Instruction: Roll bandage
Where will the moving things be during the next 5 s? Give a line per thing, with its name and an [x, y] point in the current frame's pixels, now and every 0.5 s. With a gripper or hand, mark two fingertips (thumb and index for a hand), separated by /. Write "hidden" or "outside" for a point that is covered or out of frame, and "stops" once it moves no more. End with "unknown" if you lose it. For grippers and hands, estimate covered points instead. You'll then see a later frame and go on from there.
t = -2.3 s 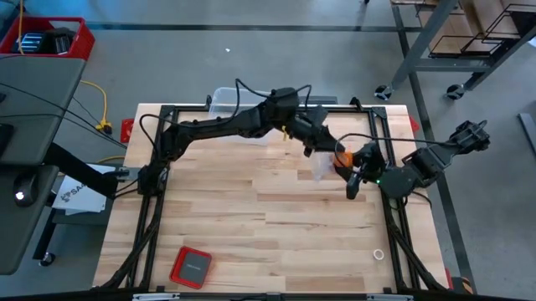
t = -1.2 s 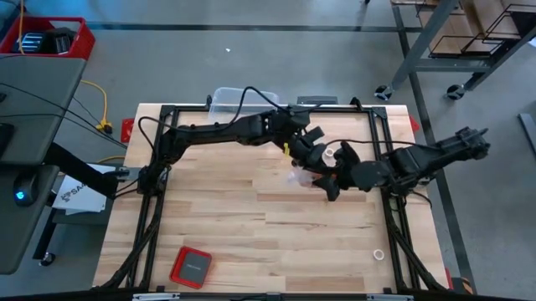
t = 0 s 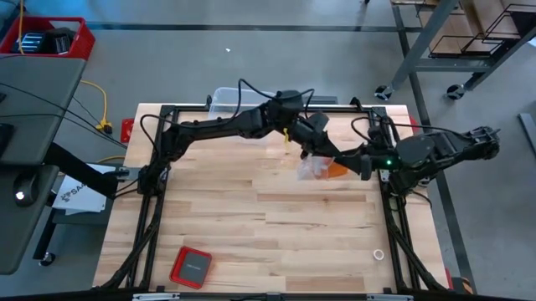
orange bandage: [334, 168] [342, 157] [349, 146] [357, 135] [359, 129] [355, 127] [357, 124] [359, 122] [354, 103] [335, 86] [321, 108]
clear plastic bag: [317, 168] [322, 161] [328, 153] [334, 145] [337, 138] [336, 135] [338, 134] [338, 130] [338, 115] [327, 100] [313, 114]
robot's left gripper: [341, 161]/[341, 161] [341, 152]/[341, 152] [345, 141]/[345, 141] [347, 130]/[347, 130] [348, 120]/[348, 120] [348, 117]/[348, 117] [348, 115]/[348, 115] [348, 115]/[348, 115] [344, 100]/[344, 100] [320, 83]/[320, 83] [304, 105]/[304, 105]
robot's right gripper: [334, 156]/[337, 152] [345, 140]/[348, 137] [348, 129]/[352, 126] [362, 112]/[365, 108] [363, 109]/[366, 106] [353, 108]/[355, 104] [358, 91]/[355, 87] [377, 75]/[372, 71] [404, 76]/[399, 71] [368, 105]/[368, 101] [351, 114]/[345, 108]

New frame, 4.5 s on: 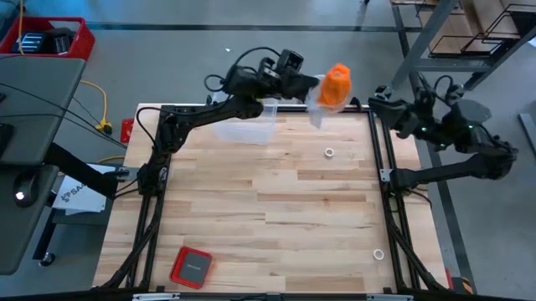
orange bandage: [335, 86] [321, 108] [319, 123] [321, 126] [322, 127] [325, 129] [327, 133] [321, 142] [315, 149] [311, 142] [311, 135]
clear plastic bag: [327, 100] [313, 114] [310, 124] [312, 127] [312, 127] [315, 127] [322, 131] [317, 139] [308, 141] [302, 133] [302, 127]
robot's left gripper: [320, 83]/[320, 83] [304, 105]/[304, 105] [309, 113]/[309, 113] [312, 111]/[312, 111] [319, 114]/[319, 114] [322, 113]/[322, 113] [323, 125]/[323, 123] [317, 135]/[317, 133] [315, 137]/[315, 135] [310, 133]/[310, 133] [304, 126]/[304, 126]
robot's right gripper: [368, 105]/[368, 101] [351, 114]/[345, 108] [335, 121]/[330, 119] [337, 126]/[331, 124] [330, 127]/[327, 127] [328, 124]/[328, 124] [338, 123]/[338, 123] [337, 126]/[337, 126] [337, 129]/[337, 129] [332, 142]/[332, 142] [327, 129]/[328, 127]

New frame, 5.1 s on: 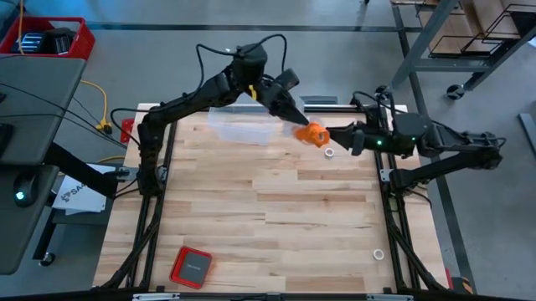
orange bandage: [312, 134] [316, 135] [315, 133] [324, 142] [329, 166] [320, 173] [308, 174] [296, 175] stops
clear plastic bag: [302, 126] [304, 129] [302, 127] [314, 138] [319, 165] [311, 173] [300, 175] [289, 177] [287, 179] [286, 180] [288, 183]
robot's left gripper: [307, 124]/[307, 124] [312, 125]/[312, 125] [313, 126]/[313, 126] [313, 124]/[312, 125] [281, 157]/[282, 166] [287, 183]/[287, 193] [286, 174]/[286, 186] [286, 182]/[282, 194] [292, 182]/[286, 192] [288, 183]/[286, 186] [281, 187]/[281, 187]
robot's right gripper: [324, 131]/[326, 129] [318, 126]/[322, 124] [311, 122]/[311, 122] [326, 125]/[326, 125] [333, 146]/[333, 146] [327, 176]/[327, 176] [315, 168]/[315, 168] [293, 169]/[293, 169] [292, 169]/[292, 169] [291, 168]/[291, 168] [298, 166]/[298, 166]

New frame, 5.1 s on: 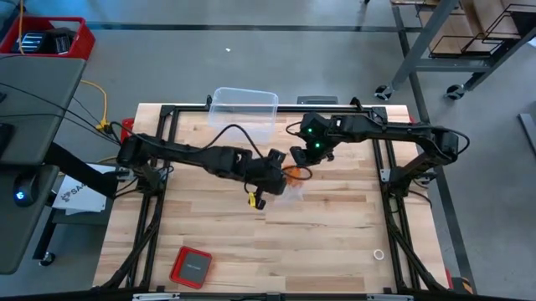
orange bandage: [292, 176] [291, 174] [293, 174] [299, 164] [300, 164] [294, 167] [297, 169] [300, 165] [299, 164] [298, 161] [295, 156]
clear plastic bag: [289, 184] [287, 183] [289, 178] [297, 168] [300, 170] [292, 178] [290, 180] [293, 178] [292, 178] [291, 175] [288, 171]
robot's left gripper: [282, 187]/[282, 187] [282, 183]/[282, 183] [284, 180]/[284, 180] [287, 173]/[287, 173] [296, 169]/[296, 169] [294, 169]/[294, 169] [299, 174]/[299, 174] [302, 172]/[302, 172] [303, 169]/[303, 169] [302, 157]/[302, 157] [308, 142]/[308, 142]
robot's right gripper: [299, 166]/[299, 166] [299, 170]/[299, 170] [299, 169]/[299, 169] [306, 147]/[306, 147] [304, 150]/[305, 150] [306, 149]/[310, 148] [306, 152]/[306, 152] [302, 155]/[302, 155] [302, 146]/[302, 146] [298, 159]/[298, 159] [294, 165]/[294, 165]

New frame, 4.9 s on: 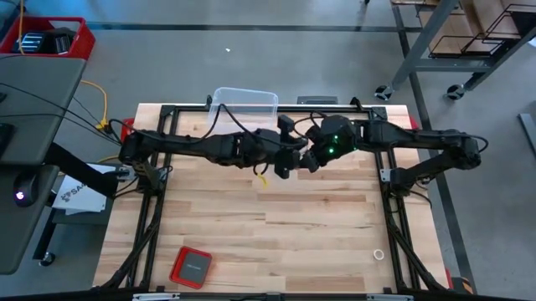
orange bandage: [295, 155] [295, 161] [295, 168] [290, 169] [275, 162] [261, 155] [252, 149] [252, 146] [252, 142] [269, 149] [285, 157]
clear plastic bag: [287, 170] [289, 174] [291, 178] [284, 177] [265, 167] [245, 157] [235, 148] [237, 143] [240, 138] [259, 146] [279, 154]
robot's left gripper: [307, 141]/[307, 141] [305, 149]/[305, 149] [301, 154]/[301, 154] [297, 155]/[297, 155] [283, 165]/[283, 165] [250, 120]/[250, 120] [251, 106]/[251, 106] [257, 96]/[257, 96] [261, 100]/[261, 100] [265, 107]/[264, 108] [259, 110]/[260, 119]
robot's right gripper: [294, 166]/[294, 166] [301, 156]/[301, 156] [325, 160]/[325, 160] [312, 169]/[312, 169] [301, 163]/[301, 162] [288, 144]/[281, 137] [272, 152]/[262, 141] [278, 158]/[266, 147] [280, 148]/[269, 137] [275, 145]/[275, 144] [298, 153]/[298, 153]

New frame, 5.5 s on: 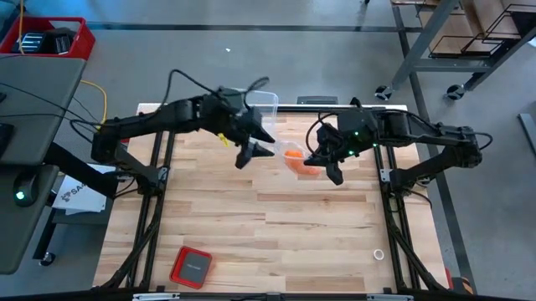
orange bandage: [301, 164] [299, 166] [299, 172] [283, 168] [269, 145] [245, 112] [238, 114] [244, 121] [244, 127] [252, 153] [263, 184]
clear plastic bag: [298, 161] [296, 163] [295, 166] [283, 163] [271, 140] [249, 106] [240, 108] [242, 115] [242, 120] [250, 145] [262, 176]
clear plastic container: [243, 115] [243, 115] [243, 115] [243, 115] [243, 115] [243, 115] [243, 115] [243, 115] [243, 120] [253, 146] [265, 177]
human hand: outside outside outside outside outside outside outside [206, 264]/[195, 247] [209, 274]/[202, 255] outside outside
robot's left gripper: [274, 141]/[273, 153] [277, 142]/[277, 154] [277, 152]/[277, 153] [260, 165]/[260, 165] [252, 138]/[252, 138] [230, 88]/[230, 88] [235, 96]/[236, 98] [226, 77]/[234, 80] [229, 86]/[229, 86] [254, 111]/[254, 111] [281, 149]/[281, 149]
robot's right gripper: [305, 163]/[305, 163] [304, 166]/[304, 166] [306, 171]/[306, 171] [307, 161]/[307, 161] [309, 155]/[312, 148] [311, 155]/[314, 148] [310, 152]/[314, 145] [308, 147]/[312, 142] [305, 144]/[311, 140] [306, 158]/[311, 154] [318, 171]/[324, 166]

